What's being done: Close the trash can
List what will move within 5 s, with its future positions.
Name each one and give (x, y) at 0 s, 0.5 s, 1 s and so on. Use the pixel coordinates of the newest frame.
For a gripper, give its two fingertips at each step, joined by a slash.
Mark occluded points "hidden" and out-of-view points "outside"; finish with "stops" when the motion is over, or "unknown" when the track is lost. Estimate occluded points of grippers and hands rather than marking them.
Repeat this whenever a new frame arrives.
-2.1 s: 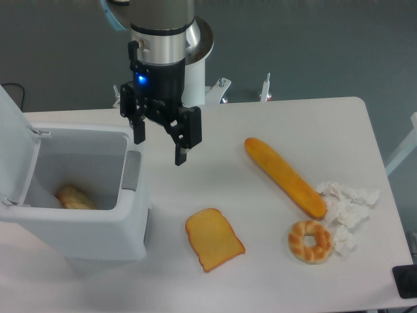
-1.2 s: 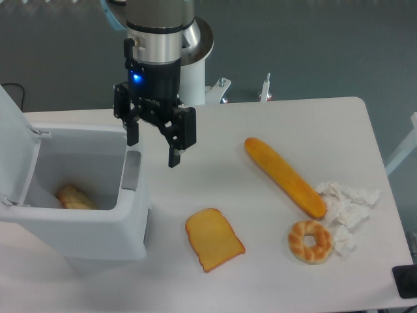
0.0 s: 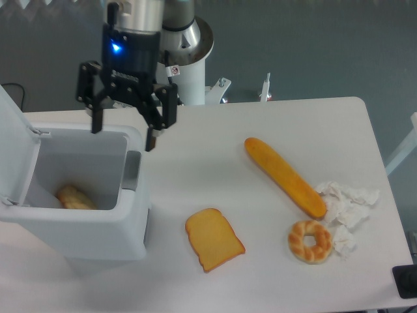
gripper: (150, 146)/(101, 130) (106, 128)/(51, 106) (53, 106)/outside outside outside outside outside outside outside outside outside

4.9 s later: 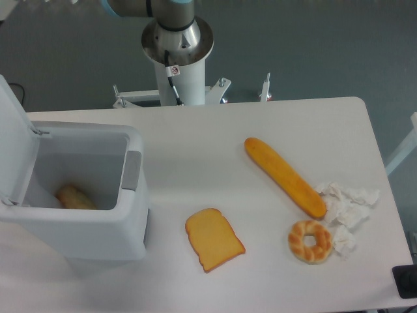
white trash can lid: (9, 141) (22, 142) (42, 153) (51, 160) (56, 164) (60, 166) (61, 166) (63, 167) stops
gripper: outside outside (32, 140)/outside (60, 152)/(14, 120) (73, 162)/(29, 132) (90, 168)/(47, 138) (92, 168)/(50, 138) (94, 169)/(52, 139) (98, 169)/(57, 141) stops

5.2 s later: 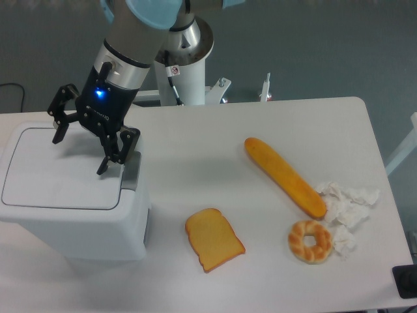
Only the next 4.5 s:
gripper: (101, 170)/(60, 142) (101, 170)/(60, 142) (101, 169)/(60, 141) (101, 169)/(60, 142) (101, 169)/(60, 142) (102, 169)/(61, 142) (103, 168)/(61, 141) (119, 163)/(72, 138) (172, 153)/(123, 136) (239, 136)/(193, 132)

